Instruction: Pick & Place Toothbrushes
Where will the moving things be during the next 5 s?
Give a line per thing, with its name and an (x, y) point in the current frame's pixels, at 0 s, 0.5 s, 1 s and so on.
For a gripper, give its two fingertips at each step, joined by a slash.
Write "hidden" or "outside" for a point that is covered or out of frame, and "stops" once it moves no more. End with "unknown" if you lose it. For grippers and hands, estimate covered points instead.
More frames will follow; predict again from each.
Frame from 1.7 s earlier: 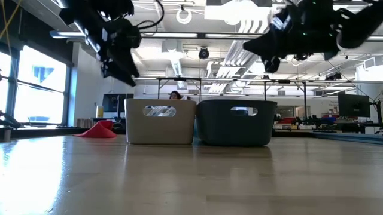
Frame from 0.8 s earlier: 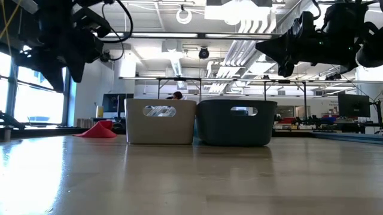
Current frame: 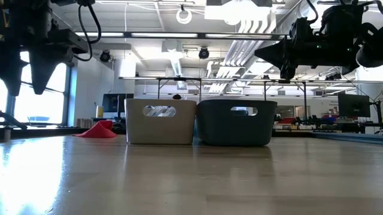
robot's left gripper: (14, 93)/(38, 93) (7, 93)/(33, 94) outside/(6, 113) outside outside outside outside outside outside (45, 145)/(47, 145) (52, 143)/(54, 143)

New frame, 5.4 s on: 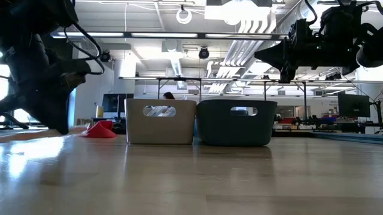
pink toothbrush in clear wrapper: (38, 135) (71, 99) (121, 61) (148, 52) (167, 47) (173, 52) (171, 64) (163, 82) (162, 99) hidden hidden
robot's left gripper: (61, 135)/(62, 134) (104, 89)/(104, 89) (138, 40)/(139, 39) (160, 33)/(160, 32) (179, 23)/(179, 23) (186, 36)/(187, 35) (177, 48)/(177, 48) (168, 71)/(168, 71) (164, 92)/(165, 92) (163, 99)/(165, 99) (162, 97)/(169, 94)
robot's right gripper: (254, 55)/(254, 55) (254, 55)/(254, 55) (255, 50)/(255, 50) (252, 36)/(252, 36) (230, 49)/(230, 51) (211, 51)/(211, 60) (207, 54)/(207, 63) stops

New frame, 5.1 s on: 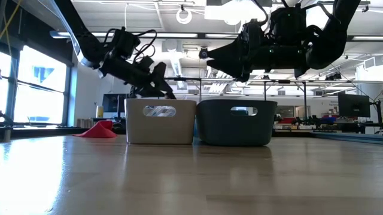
robot's left gripper: (165, 95)/(172, 91) (168, 98)/(175, 92) (169, 98)/(176, 92) (157, 72)/(160, 64) (135, 37)/(129, 20) (133, 35)/(125, 18) (132, 41)/(125, 24) (132, 43)/(127, 24) (122, 34)/(123, 9) (16, 74)/(37, 66) outside

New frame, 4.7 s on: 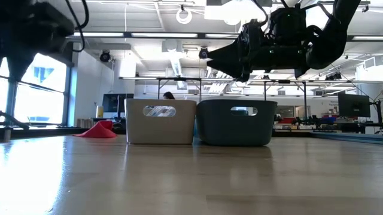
robot's left gripper: outside/(16, 80) outside outside outside outside outside outside outside outside outside outside

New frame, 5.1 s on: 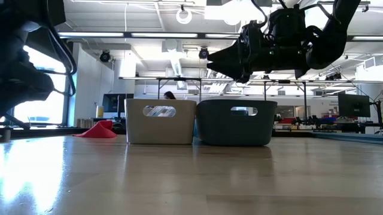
pink toothbrush in clear wrapper: hidden (1, 140) (1, 140) (4, 140) (8, 140) (26, 111) (54, 80) (104, 73) (136, 65) (146, 62) hidden
robot's left gripper: outside outside outside outside outside (3, 115)/(6, 114) (70, 81)/(71, 79) (125, 66)/(126, 64) (146, 54)/(146, 52) (155, 59)/(155, 58) (174, 68)/(174, 67)

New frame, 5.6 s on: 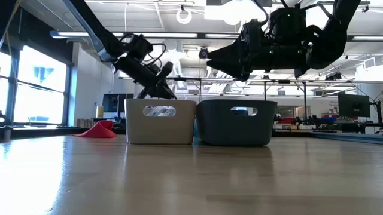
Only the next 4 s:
robot's left gripper: (172, 98)/(173, 97) (171, 106)/(173, 104) (170, 107)/(176, 101) (176, 100)/(181, 93) (183, 93)/(186, 83) (191, 91)/(193, 79) (192, 94)/(194, 83) (190, 94)/(194, 85) (165, 86)/(172, 80)

